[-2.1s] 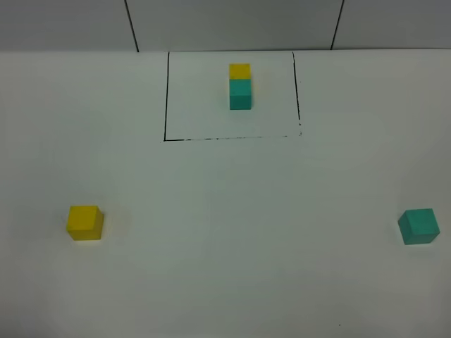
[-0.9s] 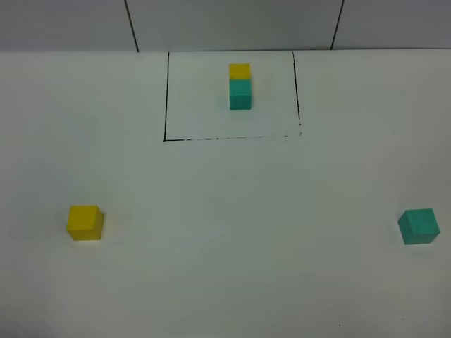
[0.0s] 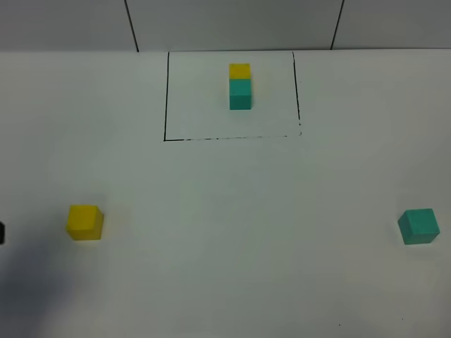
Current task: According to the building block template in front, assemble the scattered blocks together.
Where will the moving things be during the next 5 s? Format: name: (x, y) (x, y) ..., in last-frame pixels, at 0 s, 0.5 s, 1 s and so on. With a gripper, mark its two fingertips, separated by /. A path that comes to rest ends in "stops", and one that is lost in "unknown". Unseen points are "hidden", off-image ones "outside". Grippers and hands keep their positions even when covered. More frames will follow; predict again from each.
yellow cube: (85, 223) (85, 223) (85, 223) (85, 223) (92, 204) (131, 174) (199, 163) (219, 171) (221, 177) stops
left gripper: (0, 243)/(1, 243) (9, 218)/(76, 219) (36, 223)/(101, 223) (54, 231)/(105, 230) (73, 207)/(106, 214) (119, 169)/(140, 187) (196, 158)/(200, 184) (218, 164)/(216, 191) (218, 169)/(216, 197) (216, 171)/(225, 190) (154, 126)/(189, 144)

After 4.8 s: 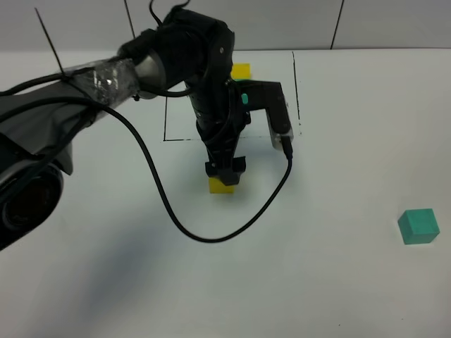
left gripper: (214, 173)/(230, 184) (90, 76)/(145, 101) (7, 79)/(71, 96) outside outside outside outside outside outside outside outside

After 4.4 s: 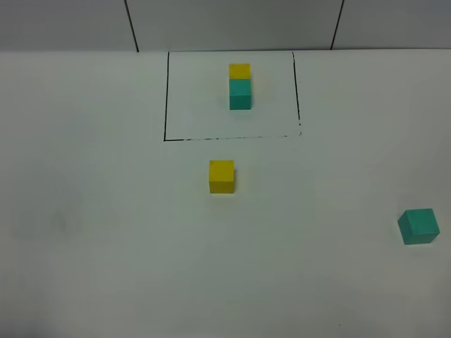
teal cube: (419, 226) (419, 226) (419, 226) (419, 226) (419, 226) (418, 225) (412, 220) (377, 198) (302, 165) (262, 174) (256, 178)
right gripper: outside outside outside (409, 242)/(450, 241) (390, 231)/(450, 229) (388, 235)/(448, 233) (394, 232)/(437, 228) (376, 217)/(394, 202) (317, 193)/(311, 160) (278, 195)/(272, 165) (270, 200)/(265, 169)

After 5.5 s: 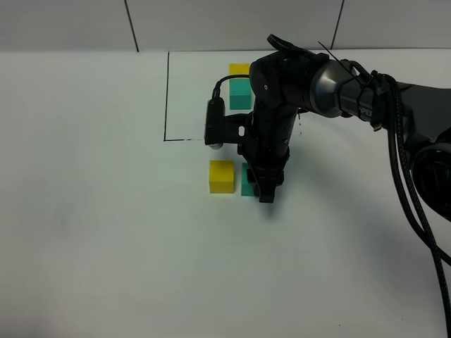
right gripper: (266, 201)/(261, 171) (264, 202)/(260, 171) (262, 202)/(258, 172) (260, 203)/(256, 171) (257, 202)/(254, 169) (314, 183)/(304, 161) (378, 164)/(360, 153) (388, 185)/(370, 171) (311, 189)/(290, 175) (256, 204)/(251, 167) (237, 209)/(238, 164)

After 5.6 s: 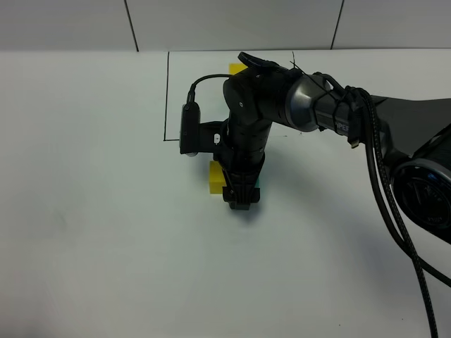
yellow cube: (221, 177) hidden hidden hidden hidden hidden hidden hidden (239, 165) stops
teal cube: (246, 179) (251, 184) (256, 188) (255, 190) (249, 189) (244, 188) stops
right gripper: (240, 208)/(239, 166) (239, 201)/(253, 169) (239, 194)/(268, 173) (236, 190)/(270, 176) (231, 188)/(265, 179) (227, 186)/(260, 182) (247, 165)/(287, 163) (286, 129)/(340, 128) (333, 105)/(398, 104) (395, 123)/(450, 121) (441, 182)/(450, 182)

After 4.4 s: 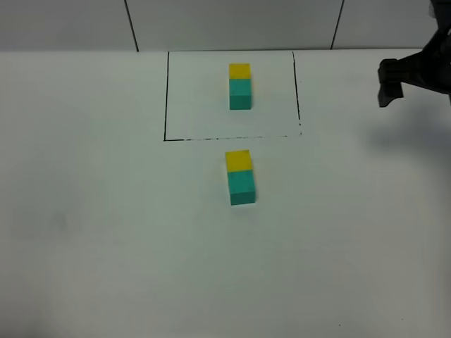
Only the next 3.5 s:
right gripper: (382, 106)/(450, 104) (428, 165)/(450, 165) outside outside outside outside outside outside

